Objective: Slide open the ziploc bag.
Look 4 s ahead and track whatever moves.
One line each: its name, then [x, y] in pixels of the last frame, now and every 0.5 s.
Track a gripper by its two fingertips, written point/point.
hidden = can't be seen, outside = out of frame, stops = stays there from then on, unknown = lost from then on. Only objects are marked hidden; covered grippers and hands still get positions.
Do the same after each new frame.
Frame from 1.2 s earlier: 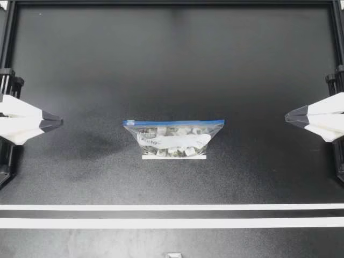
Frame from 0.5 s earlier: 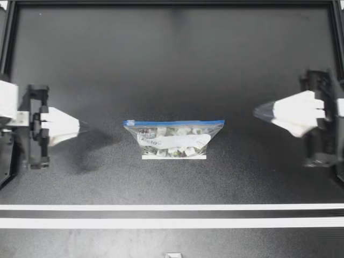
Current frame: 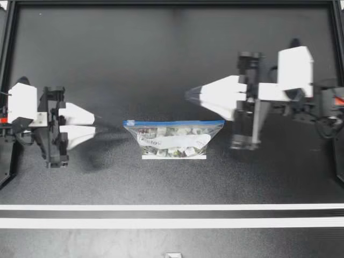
small translucent zipper slider: [131, 123] [131, 123] [131, 123] [132, 125] [132, 127] [155, 127] [184, 128] [208, 127] [217, 126]
left gripper: [105, 119]/[106, 131] [117, 122]/[119, 130] [130, 125]/[131, 129] [131, 128]/[131, 130] [131, 128]/[131, 130] [130, 129]/[130, 131] stops
right gripper: [185, 94]/[185, 97] [158, 97]/[157, 105] [130, 100]/[128, 112] [129, 115]/[128, 129] [130, 123]/[129, 130] [154, 124]/[153, 129] [183, 124]/[182, 129] [206, 124]/[205, 129] [214, 124]/[214, 129]

